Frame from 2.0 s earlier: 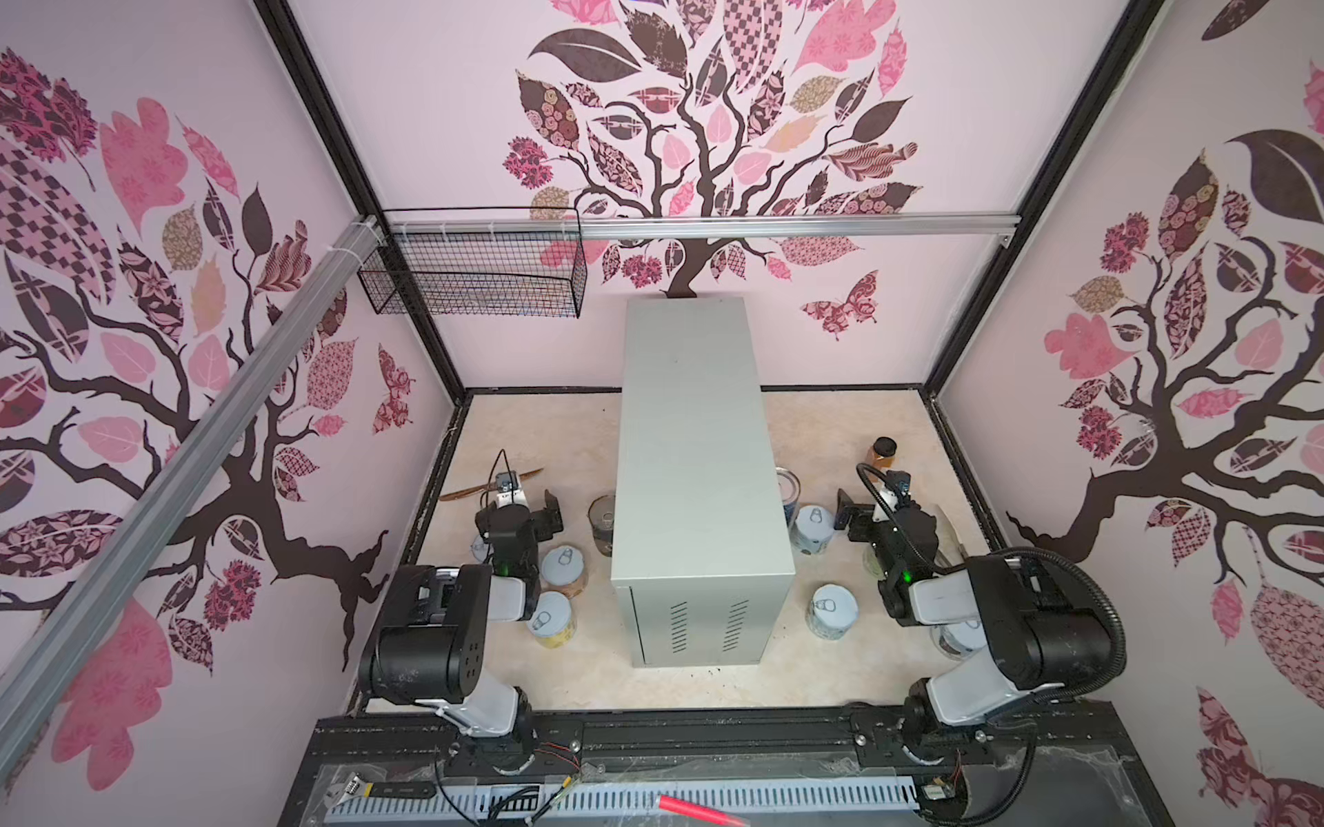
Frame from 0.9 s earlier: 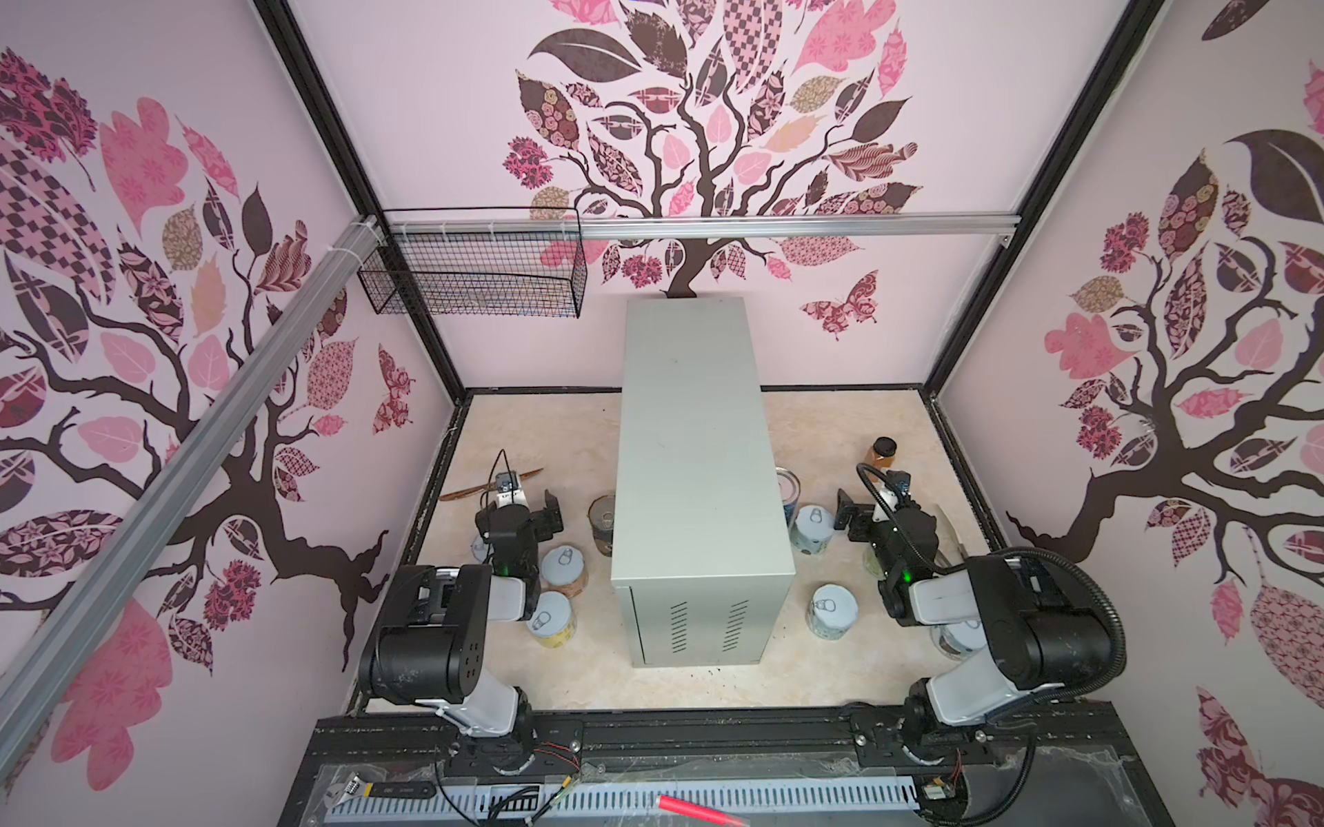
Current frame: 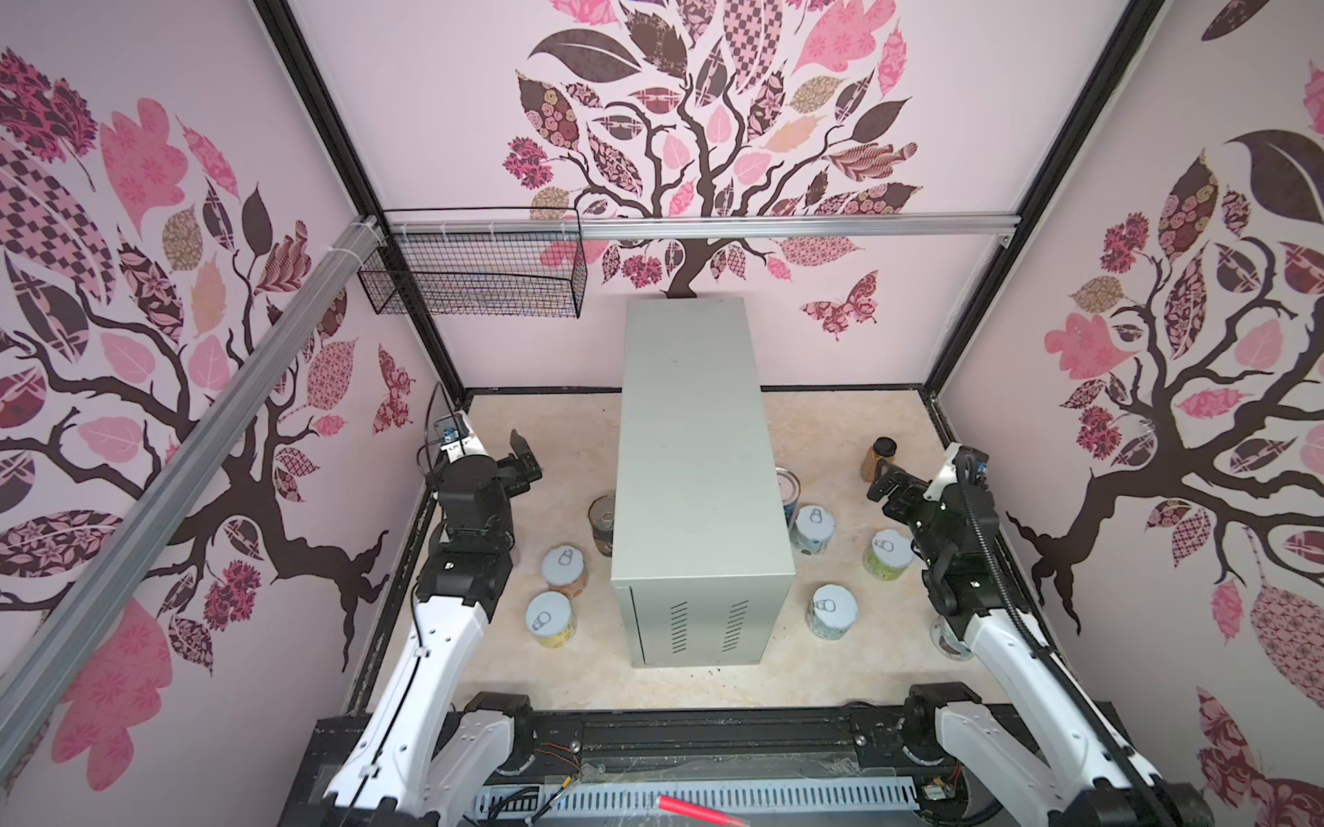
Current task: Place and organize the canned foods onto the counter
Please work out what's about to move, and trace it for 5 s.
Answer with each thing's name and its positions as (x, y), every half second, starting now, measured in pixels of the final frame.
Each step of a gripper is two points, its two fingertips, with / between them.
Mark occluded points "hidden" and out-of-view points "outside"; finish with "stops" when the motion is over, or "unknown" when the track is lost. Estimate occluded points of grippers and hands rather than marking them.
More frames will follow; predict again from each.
robot's left gripper: (453, 454)/(514, 433) (468, 503)/(528, 480) (508, 553)/(558, 524) (526, 551)/(576, 529) (537, 541)/(586, 521) stops
robot's right gripper: (880, 461)/(928, 482) (830, 490)/(874, 501) (774, 528)/(818, 527) (766, 516)/(811, 514) (754, 495)/(799, 494) (749, 492)/(793, 491) (749, 488)/(795, 486) (755, 479)/(797, 476) (767, 463)/(807, 463) stops

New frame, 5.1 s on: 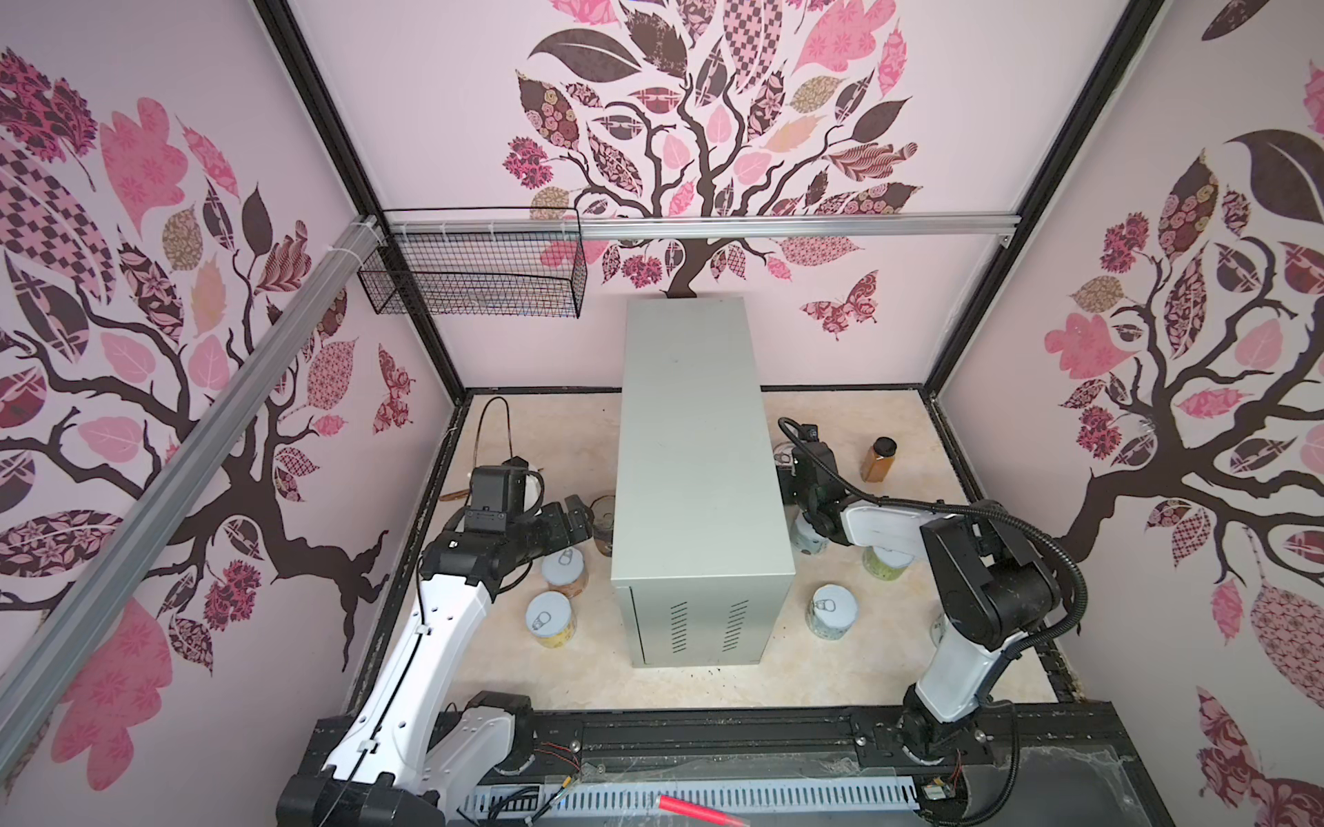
large blue soup can: (780, 482) (780, 480) (780, 480) (780, 480) (791, 474) (806, 438) (822, 404) (835, 386) (829, 371) (785, 364) (750, 355)
robot's left gripper: (543, 533)/(591, 515) (543, 533)/(591, 515) (541, 532)/(590, 514) (538, 527)/(587, 510) (533, 528)/(583, 511) (534, 528)/(584, 511) (539, 547)/(587, 531) (537, 567)/(586, 551) (540, 556)/(589, 540) (544, 541)/(593, 527) (545, 532)/(596, 521)
robot's right gripper: (764, 471)/(809, 472) (760, 469)/(804, 470) (759, 467)/(799, 466) (760, 467)/(799, 467) (773, 474)/(815, 474) (787, 433)/(834, 433) (812, 400)/(865, 399) (841, 384)/(897, 382) (798, 371)/(849, 366) (761, 359)/(810, 352) (724, 359)/(774, 348)

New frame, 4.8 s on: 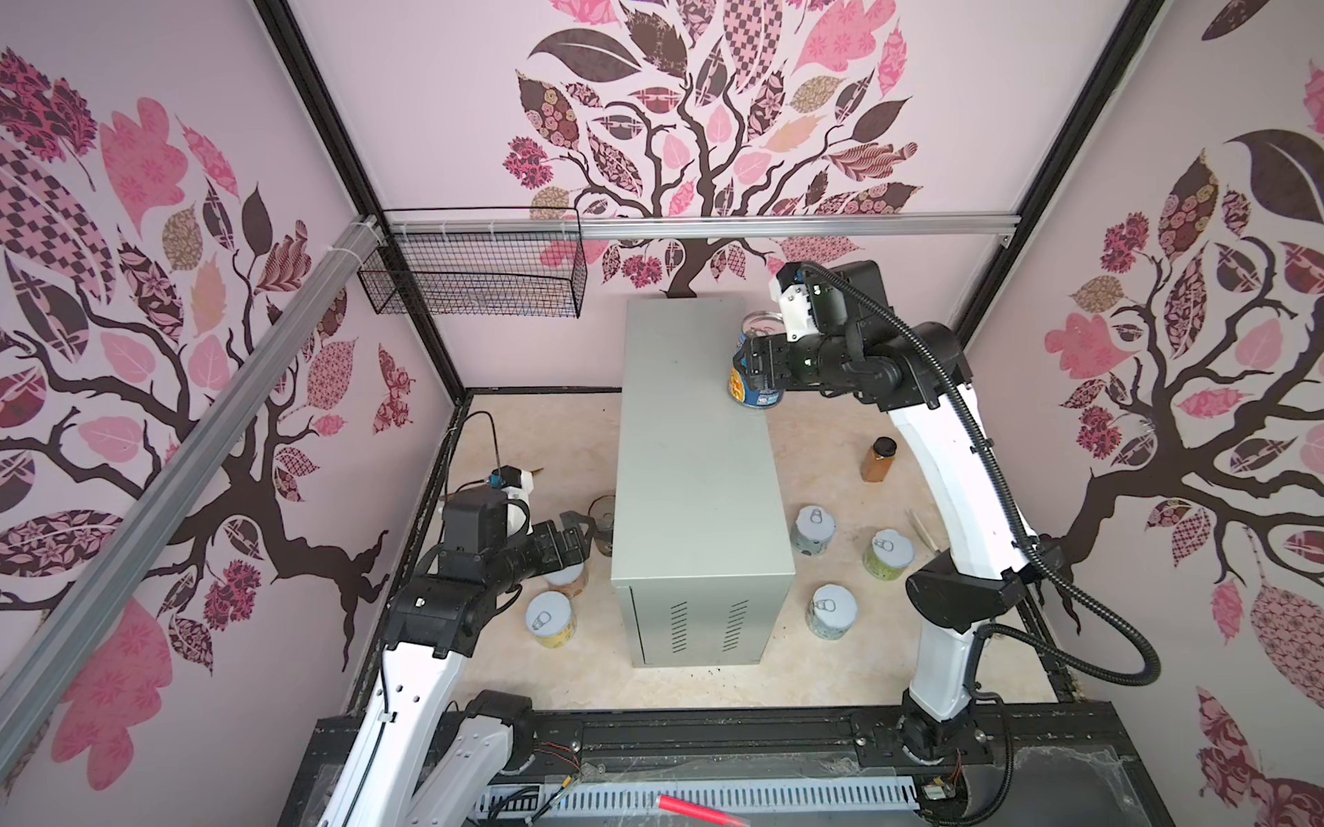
large blue soup can: (759, 360) (730, 345) (716, 325) (716, 310) stops
robot's left gripper: (543, 536)/(594, 524) (547, 530)/(598, 519) (550, 532)/(601, 521) (552, 533)/(602, 522) (552, 533)/(602, 522) (546, 532)/(597, 520) (543, 530)/(594, 519) (549, 536)/(602, 526) (558, 535)/(608, 520) (573, 519)/(620, 502) (579, 520)/(626, 504)
robot's right gripper: (735, 361)/(784, 351) (707, 345)/(756, 332) (695, 321)/(743, 310) (697, 306)/(743, 296) (692, 307)/(742, 295) (688, 324)/(738, 311) (708, 313)/(762, 302) (763, 355)/(819, 346) (802, 463)/(854, 456) (795, 488)/(845, 480) (792, 492)/(841, 484)

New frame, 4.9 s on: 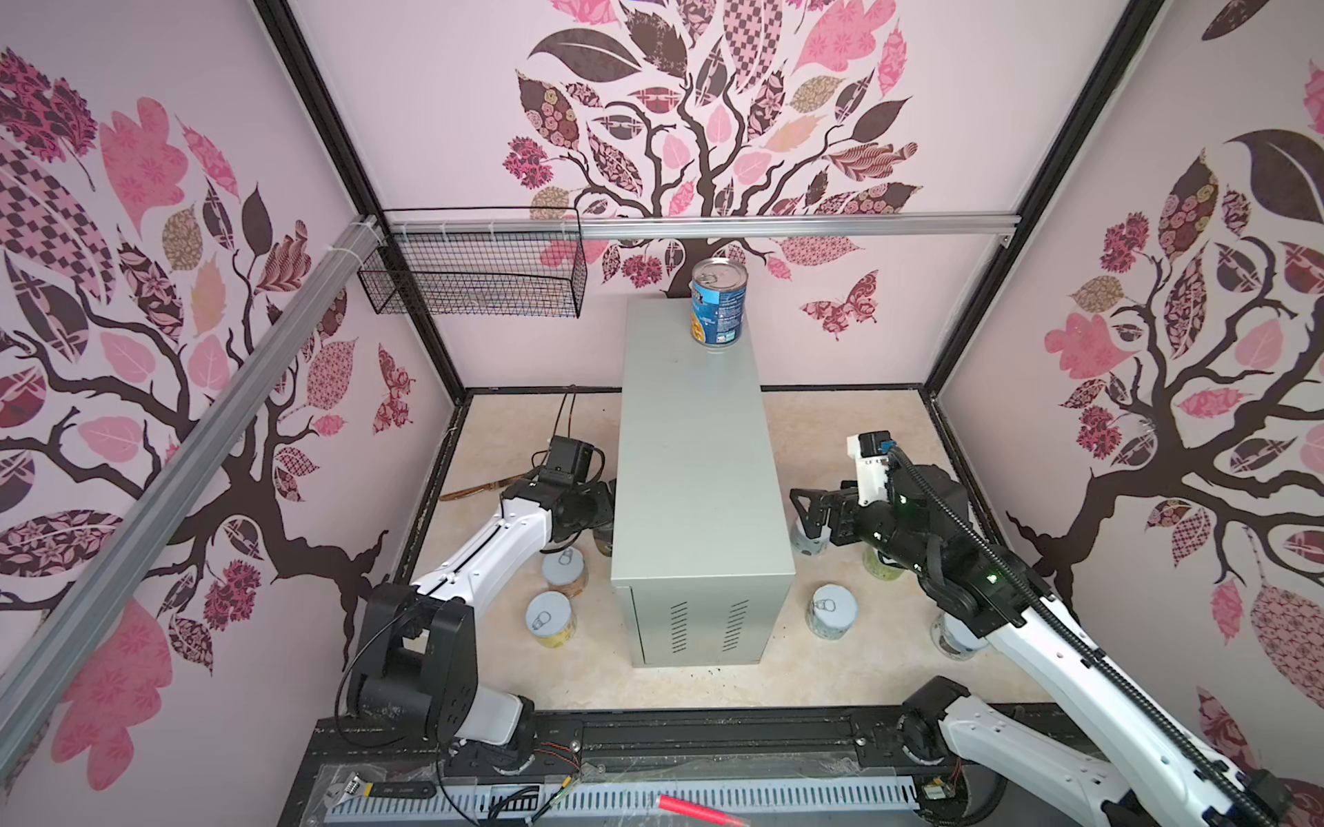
robot's left gripper: (580, 520)/(626, 503) (572, 516)/(620, 501) (564, 512)/(605, 498) (557, 509)/(583, 500) (552, 513)/(598, 496) (577, 517)/(625, 499) (576, 518)/(624, 504) (572, 508)/(616, 492) (569, 507)/(612, 489) (556, 519)/(588, 506) (552, 520)/(579, 509)

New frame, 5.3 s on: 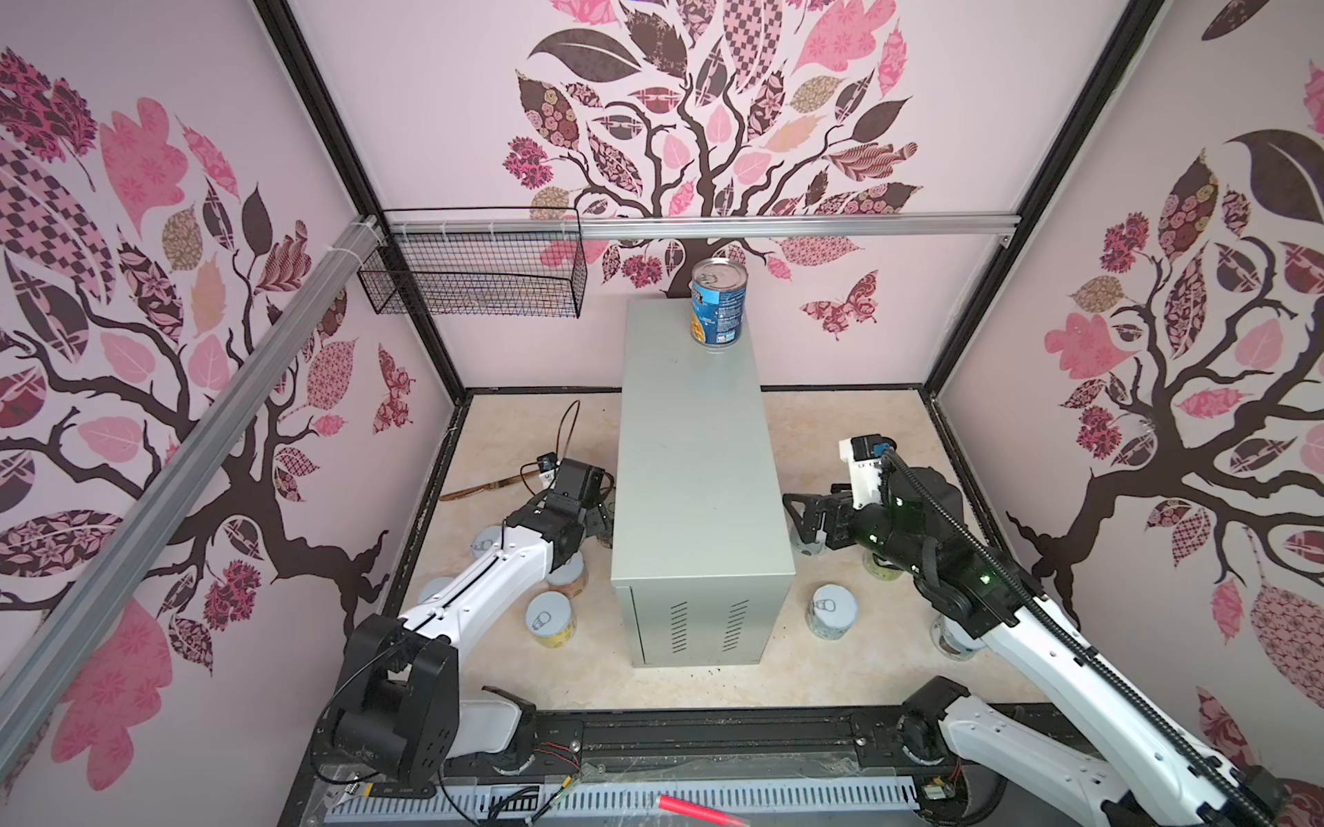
robot's left gripper: (553, 522)/(593, 508) (575, 514)/(623, 498) (581, 513)/(628, 499) (582, 505)/(626, 485) (590, 500)/(629, 474) (584, 511)/(628, 490) (592, 527)/(639, 512) (591, 530)/(636, 516) (588, 525)/(631, 512) (586, 520)/(624, 507) (581, 520)/(616, 509)

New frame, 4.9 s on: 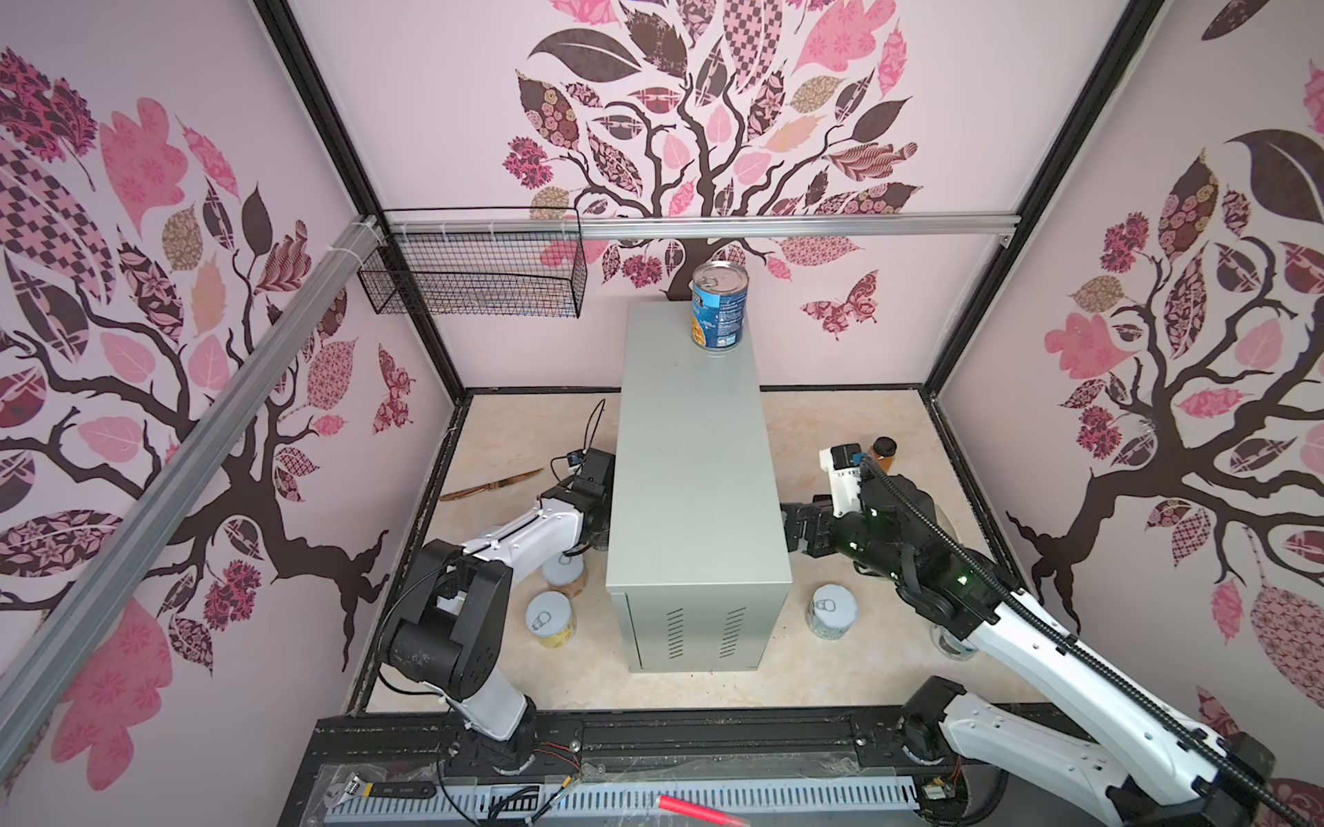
large dark navy can: (596, 519) (581, 501) (562, 439) (576, 417) (641, 439) (664, 445) (664, 446) (662, 443) (662, 439) (685, 419) (688, 416)
robot's left gripper: (583, 518)/(618, 506) (562, 509)/(600, 497) (532, 432)/(577, 421) (540, 401)/(590, 399) (615, 420)/(661, 431) (640, 423)/(688, 441) (643, 403)/(704, 429) (625, 442)/(683, 468) (636, 446)/(686, 467) (657, 436)/(692, 450) (657, 423)/(710, 443)
robot's right gripper: (764, 510)/(810, 501) (767, 514)/(813, 501) (773, 513)/(821, 497) (775, 519)/(823, 501) (775, 527)/(823, 510) (774, 533)/(822, 515) stops

